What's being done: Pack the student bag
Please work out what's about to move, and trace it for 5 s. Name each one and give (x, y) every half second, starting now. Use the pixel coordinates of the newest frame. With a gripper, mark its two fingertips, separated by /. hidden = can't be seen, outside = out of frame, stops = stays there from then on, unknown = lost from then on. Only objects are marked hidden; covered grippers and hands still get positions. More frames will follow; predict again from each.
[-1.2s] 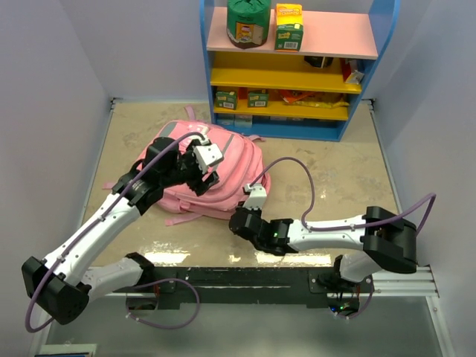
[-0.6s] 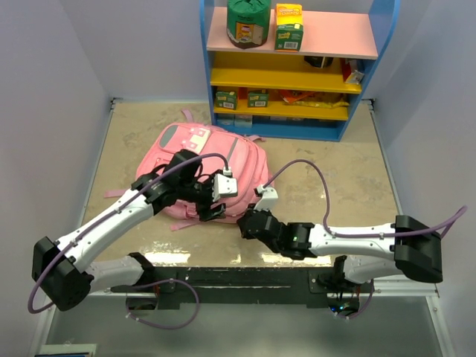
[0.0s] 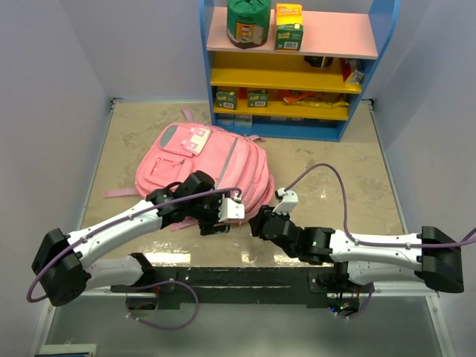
pink backpack: (205, 173) (205, 172) (205, 172) (205, 172) (205, 170) (204, 170) (203, 170) (203, 171) (199, 177) (200, 180) (203, 182)
robot's left gripper: (224, 209)/(224, 230) (223, 204)/(224, 224) (225, 198)/(226, 215) (220, 194)/(223, 221) (216, 195)/(217, 199) (214, 198)/(214, 199) (209, 197)/(210, 198) (205, 199)/(205, 199) (195, 207)/(195, 207) (170, 222)/(170, 222) (195, 168)/(202, 188)
robot's right gripper: (250, 220)/(261, 220) (253, 222)/(264, 222) (248, 224)/(260, 223) (244, 222)/(256, 221) (230, 215)/(243, 214) (237, 212)/(239, 212) (249, 215)/(249, 215) (254, 212)/(254, 212) (266, 196)/(266, 196) (268, 175)/(269, 175) (269, 179)/(269, 179)

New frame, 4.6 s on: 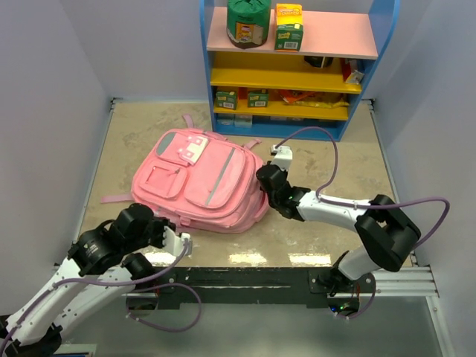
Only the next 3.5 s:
pink backpack: (201, 181) (203, 182) (203, 182) (203, 182) (205, 185) (211, 192) (215, 197) (214, 197)
robot's left gripper: (166, 219)/(166, 220) (211, 160)/(220, 180) (233, 158)/(246, 178) (232, 160)/(244, 179) (243, 181)/(243, 181) (230, 211)/(230, 211) (236, 189)/(232, 217) (211, 130)/(225, 153)
robot's right gripper: (268, 174)/(268, 174) (268, 179)/(268, 179) (266, 179)/(266, 179) (265, 179)/(265, 179) (266, 180)/(267, 180) (272, 186)/(272, 186) (269, 187)/(276, 187) (256, 173)/(281, 174)

